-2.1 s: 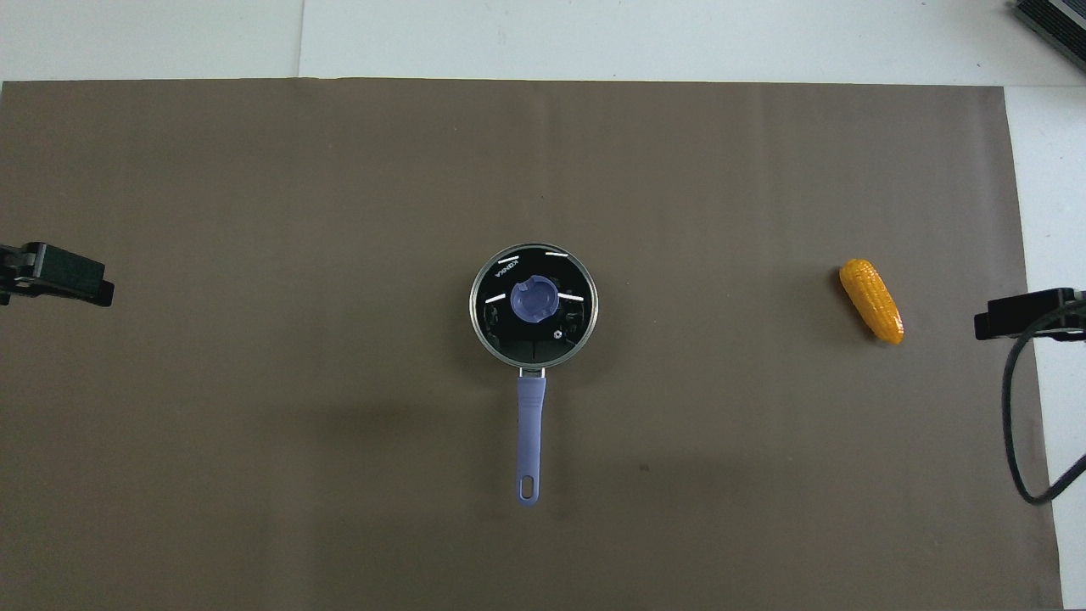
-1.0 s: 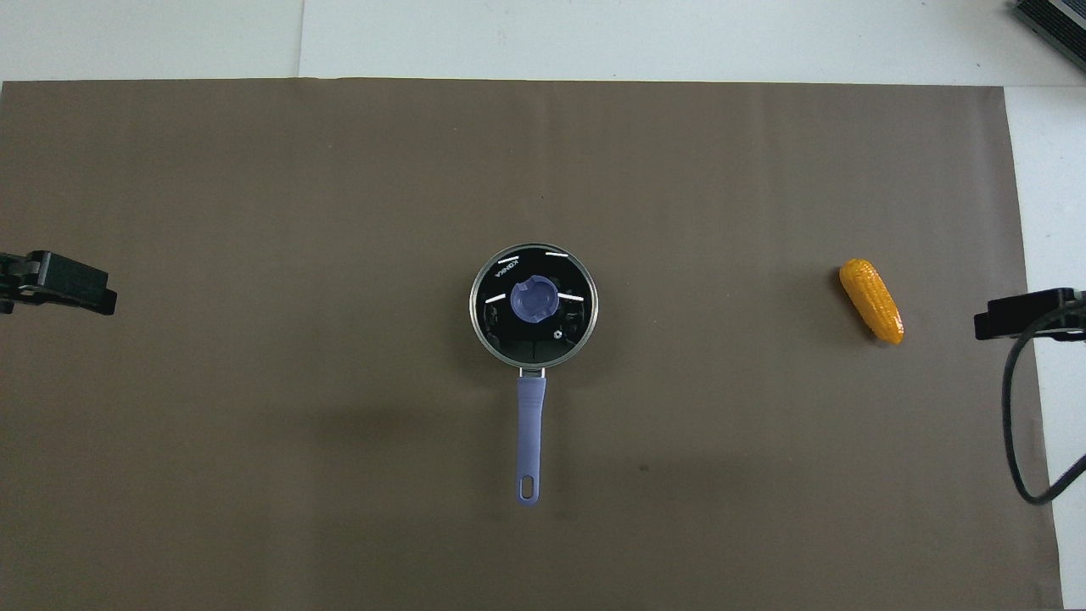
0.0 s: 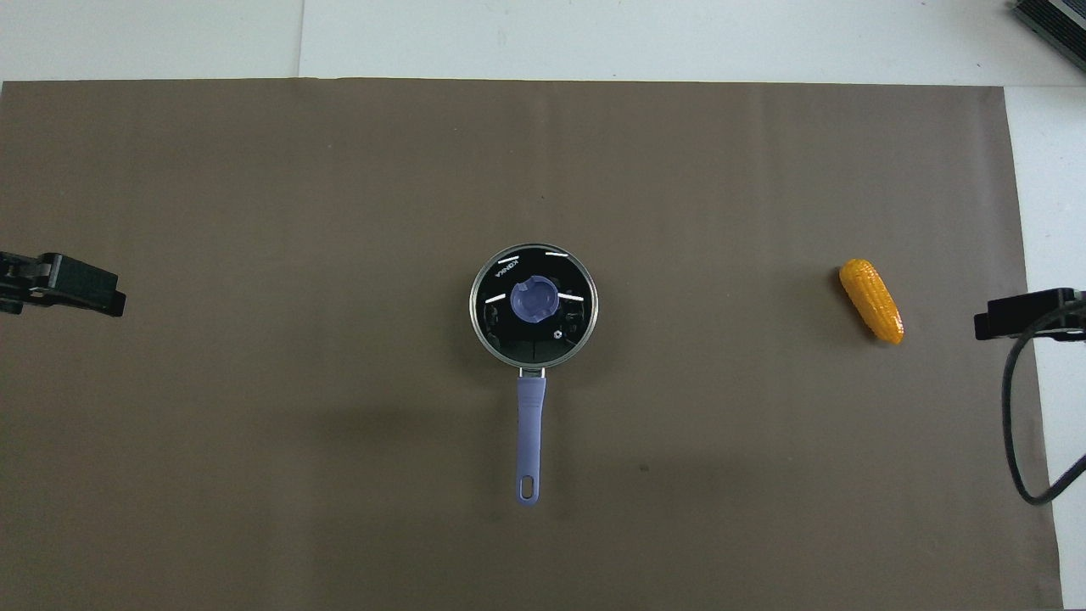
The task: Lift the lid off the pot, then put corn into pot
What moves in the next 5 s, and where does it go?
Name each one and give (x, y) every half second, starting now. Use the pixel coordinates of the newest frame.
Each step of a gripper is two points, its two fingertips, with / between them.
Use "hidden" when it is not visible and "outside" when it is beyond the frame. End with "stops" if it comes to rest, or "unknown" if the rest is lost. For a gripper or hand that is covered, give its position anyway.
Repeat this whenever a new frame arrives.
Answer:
robot's left gripper: (114, 304)/(18, 302) (210, 305)/(119, 299) (289, 296)/(204, 294) (348, 299)/(267, 297) (425, 295)/(350, 299) (491, 298)/(420, 305) (526, 284)/(458, 295) (553, 292)/(486, 307) (559, 298)/(495, 314) stops
robot's right gripper: outside/(985, 327) outside/(986, 327) outside/(1014, 301) outside/(1013, 298) outside/(1011, 301) (1078, 310)/(982, 306) (953, 293)/(882, 308) (916, 270)/(864, 300) (894, 271)/(848, 305) (889, 274)/(848, 303) (874, 281)/(855, 294)

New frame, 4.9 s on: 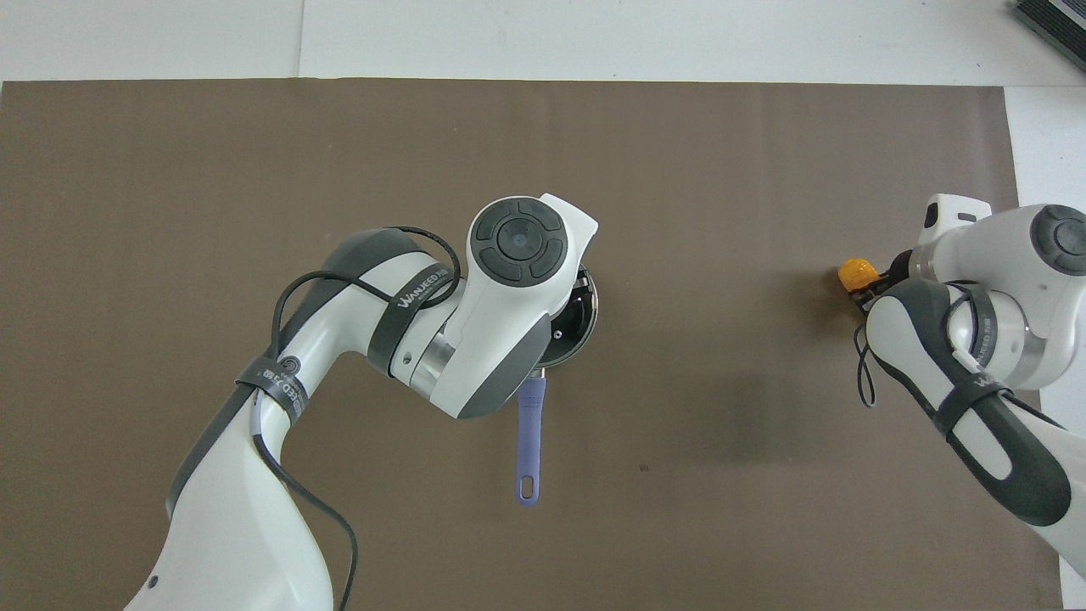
glass lid with blue knob: (533, 305) (535, 300) (537, 295) (488, 282) (412, 259) (315, 244) (254, 256) (220, 280) (189, 313) (171, 336) (171, 338)
yellow corn cob: (869, 299) (871, 273) (877, 265) (866, 267) (795, 280) (664, 291) (602, 296) (560, 300) (536, 304) stops
robot's left gripper: (560, 297)/(499, 312) (556, 296)/(512, 306) (560, 295)/(515, 305) (537, 279)/(490, 292) (427, 250)/(376, 261) (334, 236)/(282, 244) (247, 262)/(197, 266) (201, 294)/(154, 298) (180, 325)/(135, 329) (179, 336)/(122, 339) (194, 318)/(129, 318)
robot's right gripper: (874, 283)/(855, 296) (872, 260)/(850, 269) (881, 247)/(854, 253) (893, 251)/(863, 254) (810, 263)/(780, 265) (670, 280)/(640, 281) (586, 264)/(558, 263) (549, 277)/(522, 278) (543, 287)/(518, 288) (540, 298)/(516, 299) (551, 298)/(502, 300)

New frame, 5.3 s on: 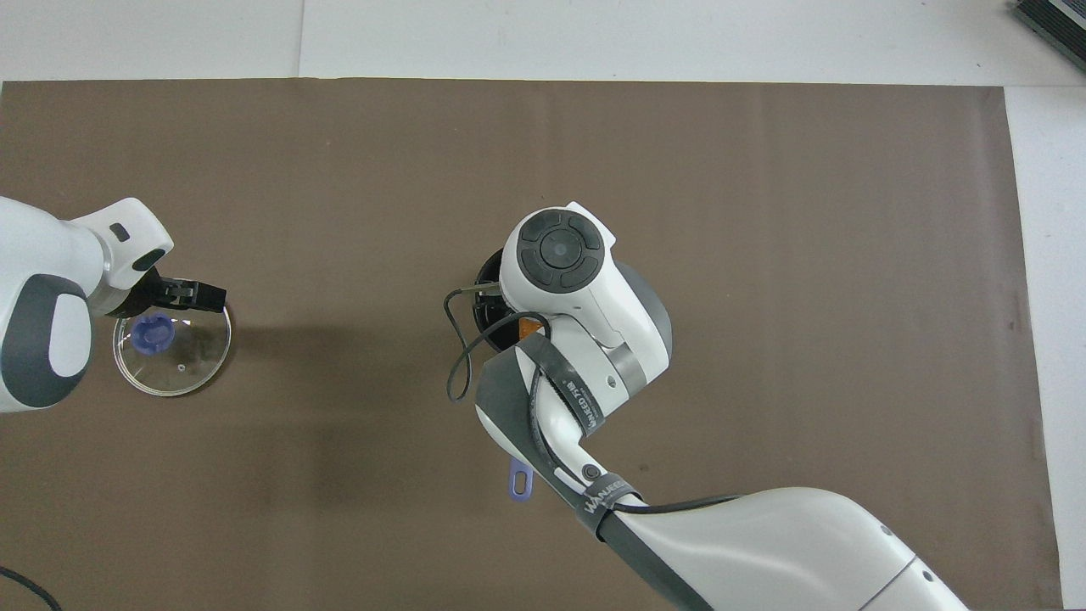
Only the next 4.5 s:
robot's left gripper: (217, 300)/(151, 295) (265, 283)/(195, 277) (223, 278)/(144, 274) (167, 292)/(79, 287) (118, 314)/(22, 310) (103, 329)/(6, 324) (102, 329)/(4, 323) (90, 329)/outside stops
robot's right gripper: (561, 296)/(498, 299) (654, 260)/(578, 263) (781, 224)/(696, 226) (905, 239)/(806, 239) (1041, 268)/(928, 257) outside/(1042, 290) outside/(1030, 319) outside/(1008, 326) outside/(1007, 329) outside/(1014, 330)

